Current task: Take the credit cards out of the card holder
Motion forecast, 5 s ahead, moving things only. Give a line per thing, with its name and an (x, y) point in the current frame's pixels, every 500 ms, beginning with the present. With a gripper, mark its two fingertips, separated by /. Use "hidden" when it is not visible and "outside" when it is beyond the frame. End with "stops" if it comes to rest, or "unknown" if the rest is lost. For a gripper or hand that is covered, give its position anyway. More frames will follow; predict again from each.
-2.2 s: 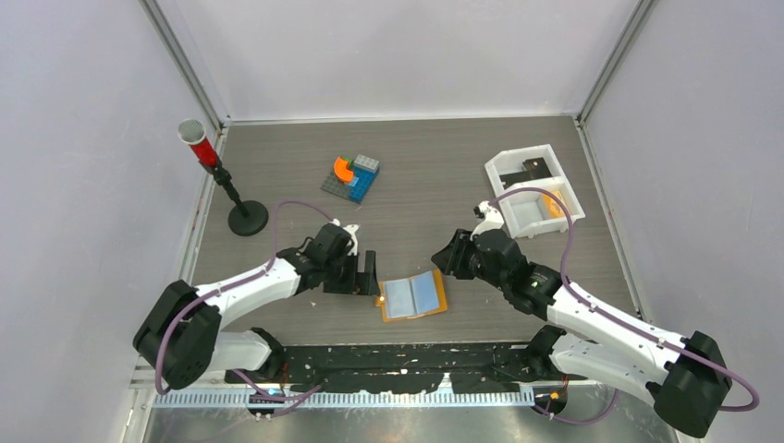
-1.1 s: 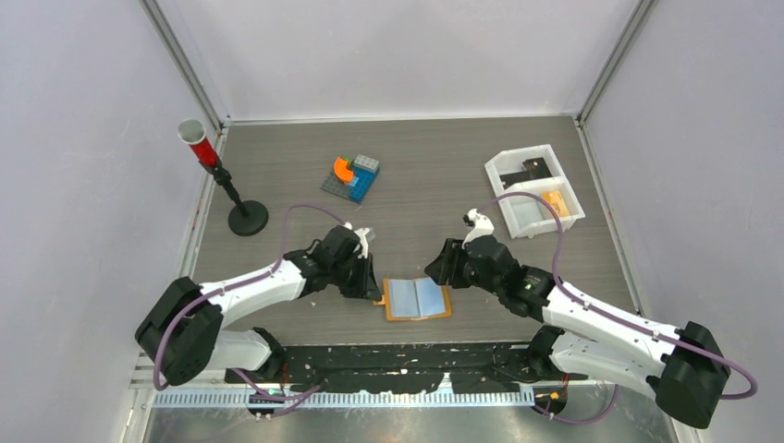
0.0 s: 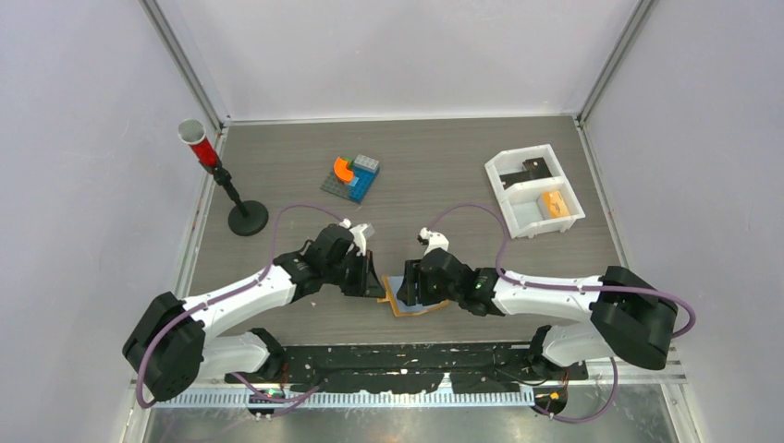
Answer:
orange card holder: (418, 294) (414, 294) (410, 294) (410, 295) (405, 296) stops
robot's left gripper: (383, 294)/(384, 294) (382, 295)/(383, 295) (378, 299)/(379, 299) (372, 298)/(372, 298) (371, 285)/(383, 287) (397, 281)/(407, 282) (400, 285)/(409, 285) (402, 286)/(410, 285) stops
robot's right gripper: (398, 295)/(415, 292) (406, 291)/(421, 289) (412, 287)/(431, 284) (432, 280)/(449, 279) (425, 279)/(433, 279) (423, 285)/(428, 285) (424, 290)/(428, 290) stops

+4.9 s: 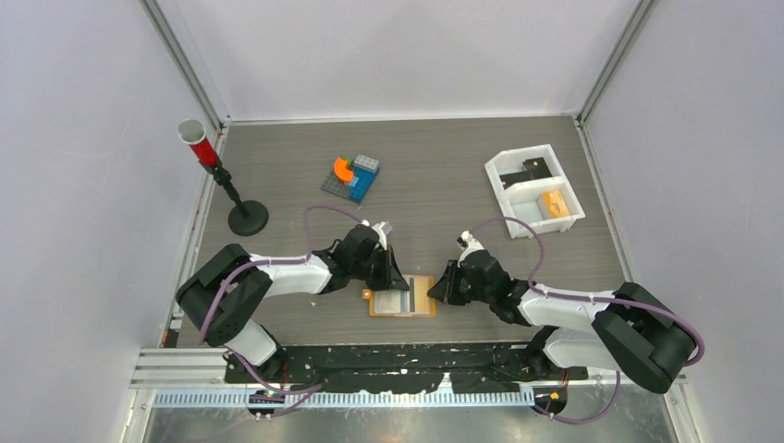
orange credit card: (416, 296) (409, 295) (401, 294) (390, 285) (386, 267) (386, 270) (390, 265) (404, 252) (412, 252) (405, 258) (405, 267)
robot's left gripper: (408, 287)/(408, 287) (400, 287)/(401, 287) (391, 284)/(392, 284) (381, 274)/(381, 274) (376, 260)/(377, 260) (376, 264)/(376, 264) (372, 263)/(377, 260) (350, 252)/(370, 252) (363, 261)/(380, 264) (388, 253)/(396, 254) (394, 255)/(394, 255)
robot's right gripper: (429, 293)/(430, 293) (430, 293)/(430, 293) (431, 293)/(431, 293) (420, 273)/(424, 270) (391, 292)/(398, 274) (391, 281)/(396, 270) (395, 271)/(396, 270) (417, 257)/(418, 257) (416, 259)/(416, 258) (408, 268)/(408, 268) (418, 268)/(420, 266)

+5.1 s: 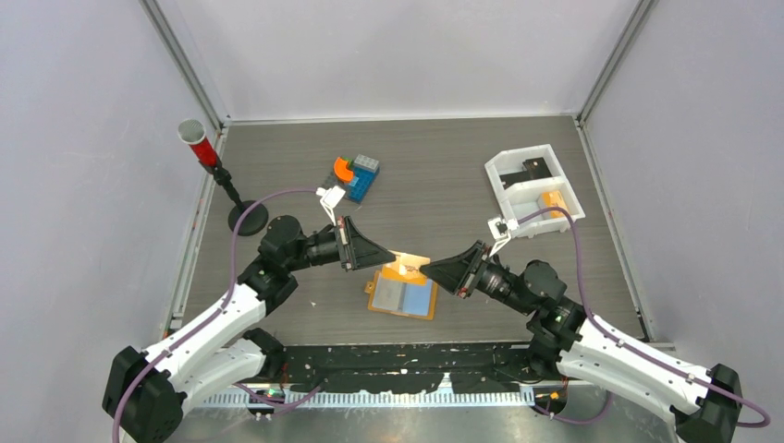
orange credit card: (405, 268) (425, 249) (471, 199) (551, 198) stops
robot's left gripper: (394, 255)/(394, 255) (388, 259)/(396, 259) (354, 266)/(377, 273) (340, 276)/(366, 285) (339, 278)/(366, 286) (339, 276)/(366, 285) (339, 276)/(367, 284) (339, 275)/(367, 282) (334, 274)/(363, 280) (335, 283)/(363, 286) (352, 287)/(378, 286)
robot's right gripper: (421, 267)/(422, 265) (427, 260)/(427, 260) (480, 202)/(480, 202) (558, 196)/(558, 197) (571, 207)/(571, 208) (571, 201)/(571, 202) (568, 203)/(569, 204) (570, 204)/(571, 209) (573, 207)/(576, 214) (570, 200)/(573, 208) (488, 208)/(495, 213)

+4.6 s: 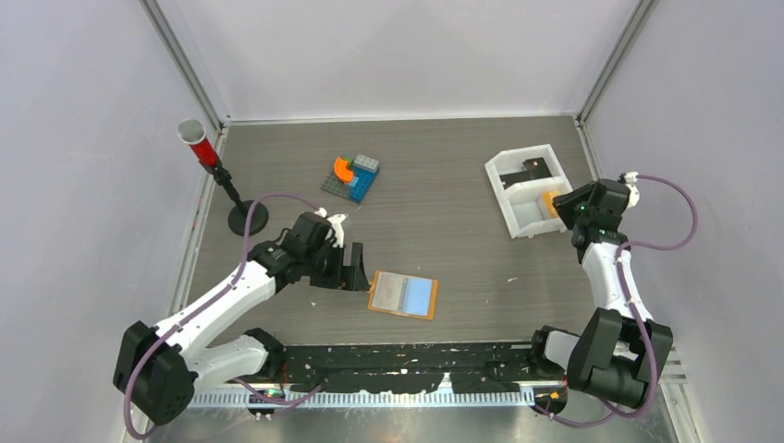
orange card holder: (402, 295) (402, 295) (408, 296) (417, 296) (420, 295) (419, 295) (420, 294) (418, 293) (415, 292) (411, 292) (407, 294)
robot's left gripper: (341, 284)/(368, 286) (354, 291)/(379, 290) (371, 290)/(372, 290) (381, 294)/(382, 294) (384, 290)/(385, 289) (384, 291)/(385, 290) (383, 291)/(383, 291) (379, 293)/(380, 293) (374, 293)/(375, 293) (369, 291)/(371, 291) (371, 282)/(380, 282)
robot's right gripper: (554, 199)/(559, 206) (471, 218)/(479, 222) (446, 243)/(457, 247) (418, 271)/(438, 273) (395, 292)/(416, 292) (397, 292)/(414, 292) (399, 293)/(415, 293) (407, 291)/(423, 291) (410, 289)/(430, 289) (425, 288)/(445, 288) (423, 283)/(433, 282)

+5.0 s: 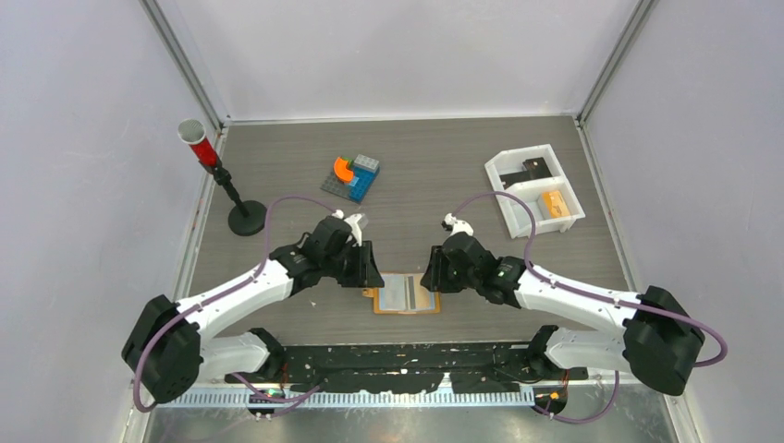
robot's left gripper: (374, 283)/(383, 283) (387, 288)/(394, 288) (376, 292)/(382, 292) (376, 294)/(381, 294) (376, 296)/(380, 296) stops
robot's right gripper: (422, 282)/(431, 282) (418, 284)/(430, 283) (419, 289)/(430, 289) (416, 289)/(425, 289) (410, 289)/(419, 289) (413, 288)/(425, 288) (415, 290)/(427, 291) (415, 291)/(425, 290) (405, 291)/(415, 290) (394, 287)/(405, 286) (394, 288)/(403, 287)

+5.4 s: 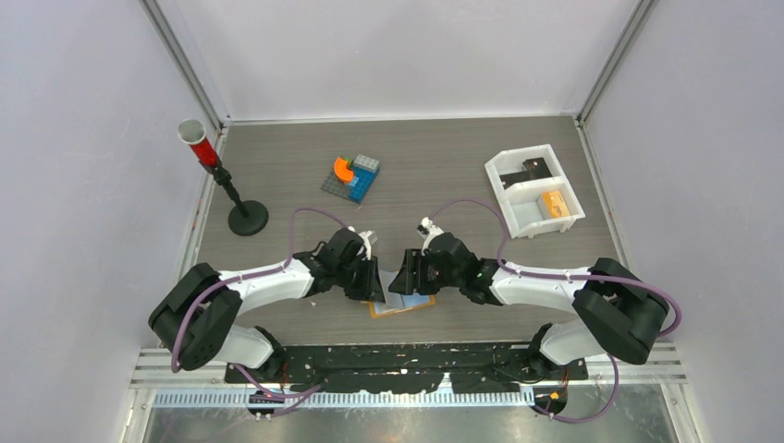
robot's right gripper: (390, 289)/(403, 288) (387, 293)/(397, 293) (401, 292)/(407, 292) (412, 289)/(420, 288) (431, 282)/(442, 281) (405, 279)/(410, 277) (405, 283)/(410, 282) (402, 289)/(403, 289) (405, 290)/(406, 290) (410, 287)/(411, 287) (408, 286)/(412, 286)

